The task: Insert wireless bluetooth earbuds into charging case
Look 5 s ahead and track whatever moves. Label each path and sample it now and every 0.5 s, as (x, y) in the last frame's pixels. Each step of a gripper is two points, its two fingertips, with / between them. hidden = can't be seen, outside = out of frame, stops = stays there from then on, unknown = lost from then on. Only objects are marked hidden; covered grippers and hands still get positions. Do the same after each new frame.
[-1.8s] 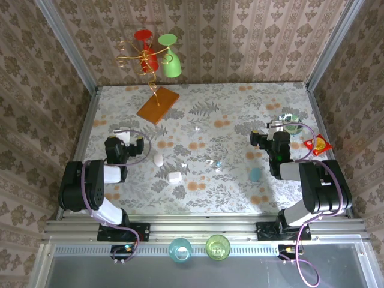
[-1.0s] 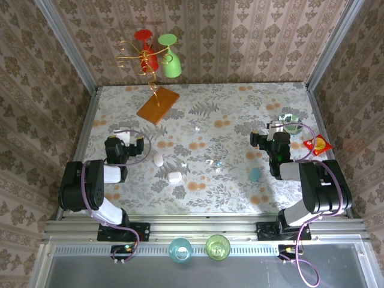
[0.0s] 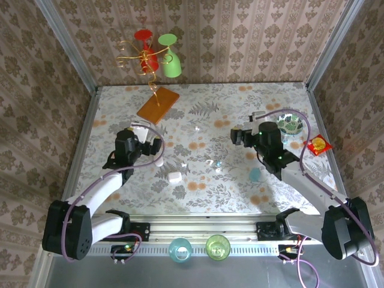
white oval charging case: (158, 160) (158, 160) hidden hidden hidden (180, 143) (193, 147) (195, 144) (197, 141) (195, 127) (195, 126)
robot's left gripper: (137, 129)/(158, 136) (141, 144)/(162, 143) (150, 159)/(166, 157) (155, 162)/(166, 161) (158, 161)/(165, 160) (175, 143)/(181, 147) (190, 145)/(194, 151) (193, 149)/(196, 156) (189, 138)/(198, 156) (192, 126)/(200, 142) (194, 124)/(200, 137)
robot's right gripper: (235, 128)/(257, 125) (203, 148)/(222, 142) (198, 151)/(217, 144) (198, 151)/(216, 144) (198, 151)/(216, 145) (209, 132)/(224, 134) (200, 143)/(209, 147) (195, 146)/(198, 147) (199, 135)/(200, 138) (200, 123)/(199, 126) (201, 122)/(199, 125)

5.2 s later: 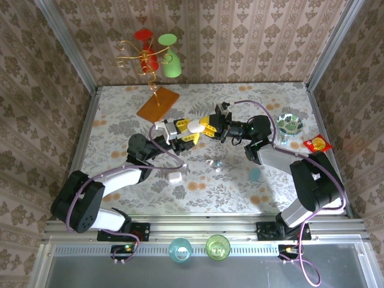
white oval charging case: (196, 126) (197, 127) (198, 131) (195, 136) (195, 138) (196, 139) stops
robot's left gripper: (195, 124)/(199, 134) (196, 125)/(199, 132) (196, 130)/(199, 137) (193, 138)/(195, 144) (194, 139)/(196, 145) (194, 141)/(197, 147) stops
robot's right gripper: (201, 122)/(200, 125) (201, 122)/(200, 125) (205, 119)/(206, 128) (197, 142)/(206, 130) (196, 143)/(205, 129) (196, 140)/(206, 126) (196, 144)/(205, 129) (197, 143)/(207, 129) (197, 139)/(208, 125) (197, 134)/(210, 122) (198, 137)/(209, 123)

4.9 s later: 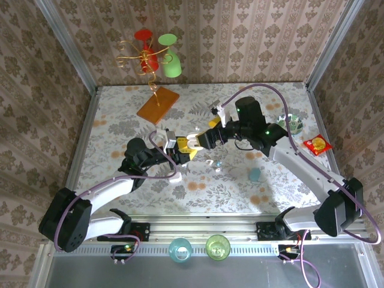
white oval charging case: (195, 142) (195, 141) (194, 139) (191, 137) (188, 135) stops
white earbud: (197, 128) (197, 128) (197, 128) (197, 128) (197, 128) (197, 128) (197, 128) hidden hidden hidden (228, 155)
robot's left gripper: (195, 143)/(196, 149) (194, 143)/(196, 149) (194, 142)/(196, 149) (192, 139)/(194, 146) (186, 136)/(189, 143) stops
robot's right gripper: (197, 136)/(208, 123) (201, 136)/(213, 124) (200, 133)/(212, 123) (205, 143)/(214, 129) (216, 127)/(231, 124) (211, 144)/(224, 143) (200, 129)/(209, 128) (193, 126)/(199, 124) (194, 126)/(198, 124) (200, 131)/(203, 130) (230, 150)/(233, 149)

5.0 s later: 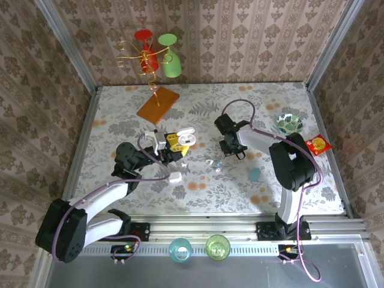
white earbud: (228, 155) (227, 159) hidden hidden hidden hidden (223, 150) (221, 148) (220, 146) (211, 141) (201, 136)
robot's left gripper: (185, 138)/(188, 145) (185, 138)/(188, 145) (185, 139)/(188, 146) (185, 139)/(187, 146) (185, 139)/(187, 146) (185, 139)/(187, 146) (186, 139)/(188, 146) (187, 139)/(189, 146) (187, 139)/(189, 146) (189, 137)/(191, 144) (190, 131)/(193, 137)
robot's right gripper: (230, 150)/(233, 149) (229, 156)/(235, 153) (230, 155)/(236, 153) (232, 157)/(236, 154) (232, 156)/(235, 155) (230, 150)/(233, 150) (223, 146)/(225, 147) (221, 143)/(222, 144) (220, 142)/(221, 144) (217, 139)/(218, 140) (201, 130)/(202, 131)

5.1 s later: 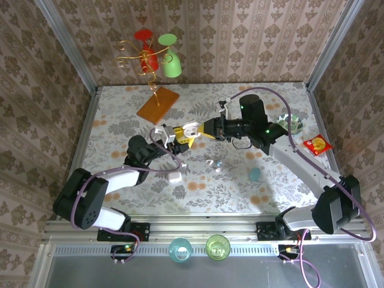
white oval charging case: (191, 130) (192, 130) (192, 130) (192, 130) (192, 130) (192, 130) (192, 129) (192, 129) (191, 128) (187, 126) (181, 122)
white earbud: (199, 134) (193, 134) (190, 133) (190, 133) (189, 133) (189, 133) (190, 133) (190, 132) (189, 131) (185, 129) (183, 128)
robot's left gripper: (190, 131)/(193, 137) (191, 131)/(194, 137) (191, 131)/(194, 137) (191, 131)/(194, 137) (191, 131)/(194, 137) (191, 131)/(194, 137) (190, 130)/(194, 136) (190, 130)/(194, 136) (191, 130)/(194, 136) (186, 126)/(189, 132) (181, 126)/(185, 133)
robot's right gripper: (199, 129)/(200, 130) (192, 128)/(194, 129) (189, 130)/(191, 130) (188, 130)/(190, 130) (187, 129)/(191, 130) (189, 129)/(191, 130) (187, 128)/(190, 129) (186, 128)/(191, 128) (189, 127)/(195, 127) (217, 127)/(226, 126) (207, 142)/(216, 142)

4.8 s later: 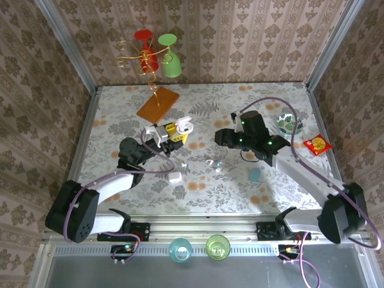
white oval charging case: (184, 125) (175, 117) (170, 114) (174, 119) (178, 125) (180, 128) (181, 130) (177, 125) stops
white earbud: (183, 128) hidden hidden hidden hidden (177, 131) (179, 133) hidden hidden hidden (175, 127)
robot's left gripper: (183, 126)/(187, 133) (175, 121)/(179, 128) (166, 113)/(171, 118) (172, 120)/(176, 125) (179, 127)/(182, 133) (179, 129)/(182, 136) (180, 132)/(182, 138) (175, 125)/(179, 131) stops
robot's right gripper: (215, 135)/(225, 136) (195, 153)/(204, 152) (184, 160)/(192, 156) (188, 145)/(198, 136) (182, 130)/(191, 120) (182, 126)/(191, 116) (181, 116)/(190, 106) (181, 115)/(191, 105) (181, 126)/(189, 114) (180, 130)/(187, 118) (180, 127)/(187, 115)

